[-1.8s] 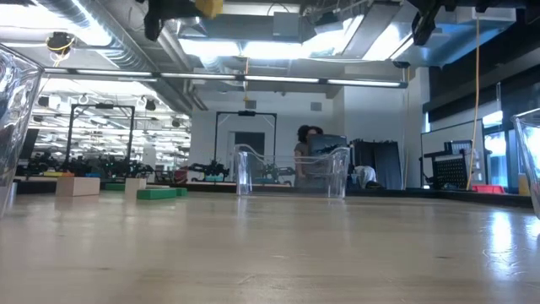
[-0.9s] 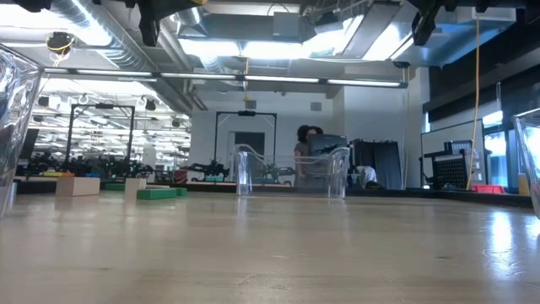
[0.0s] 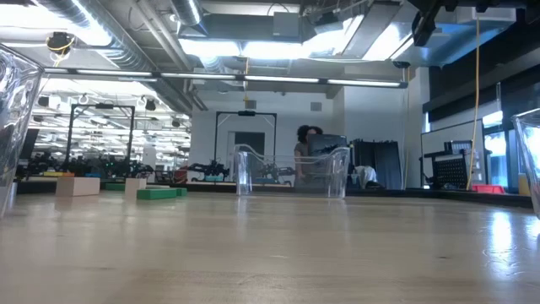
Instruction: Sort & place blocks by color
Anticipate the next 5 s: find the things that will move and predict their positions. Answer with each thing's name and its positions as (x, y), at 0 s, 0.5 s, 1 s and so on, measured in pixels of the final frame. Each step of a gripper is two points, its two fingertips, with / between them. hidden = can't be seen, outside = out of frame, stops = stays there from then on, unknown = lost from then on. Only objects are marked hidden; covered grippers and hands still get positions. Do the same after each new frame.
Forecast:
robot's left gripper: outside outside outside outside outside outside outside outside outside outside (121, 101)/(135, 96)

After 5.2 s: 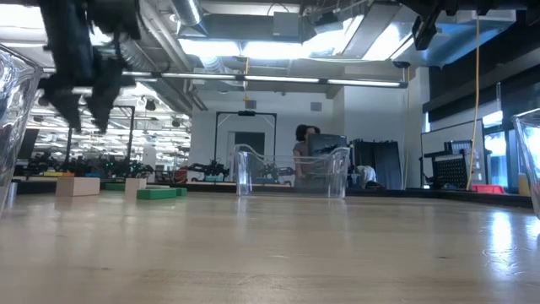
large plain wooden block: (78, 187) (78, 187) (76, 187) (100, 172) (202, 46) hidden hidden hidden hidden (336, 6) hidden
robot's left gripper: (80, 134)/(103, 135) (70, 178)/(98, 176) (65, 190)/(92, 188) (106, 172)/(118, 168) (223, 7)/outside outside outside outside outside outside outside

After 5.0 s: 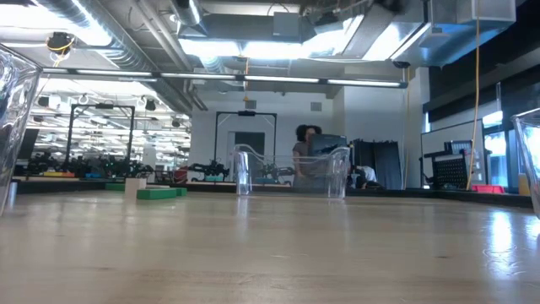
robot's left gripper: outside outside outside outside outside outside outside outside (193, 65)/(204, 55) (126, 155)/(151, 152) (127, 182)/(153, 180)

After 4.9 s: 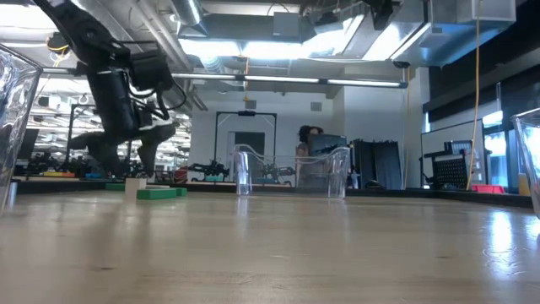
small plain wooden block: (135, 187) (135, 187) (135, 187) (135, 187) (131, 186) (128, 186) (170, 117) hidden hidden hidden hidden
robot's left gripper: (125, 178)/(152, 176) (125, 188)/(151, 187) (126, 179)/(153, 177) (128, 181)/(150, 179) (117, 190)/(137, 189) (126, 188)/(139, 188) (176, 124)/(184, 120) outside outside outside outside

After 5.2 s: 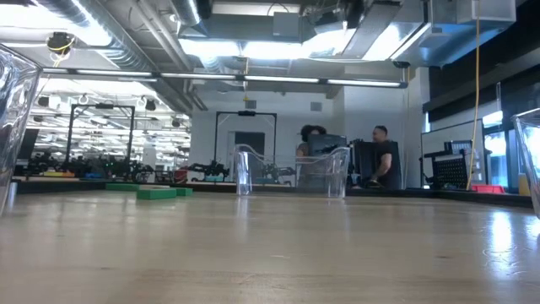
small plain wooden block: hidden hidden (284, 10) (286, 18) (293, 13) (329, 9) (381, 10) hidden hidden hidden hidden
robot's left gripper: outside outside (282, 21)/(282, 19) (283, 29)/(284, 28) (280, 24)/(281, 21) (237, 8)/outside outside outside outside stops
robot's right gripper: outside outside/(299, 1) outside/(285, 30) (275, 3)/(281, 36) (278, 3)/(281, 25) (342, 4)/(345, 25) (374, 2)/(375, 23) outside outside outside outside

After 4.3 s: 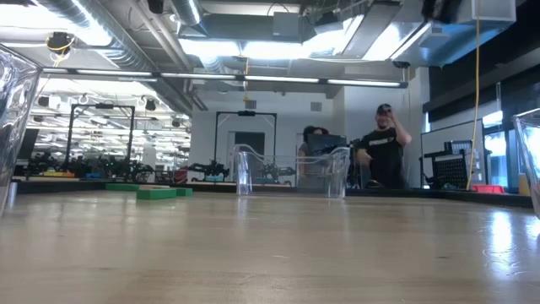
robot's right gripper: outside outside outside outside outside outside outside outside outside/(386, 42) outside/(394, 31) outside

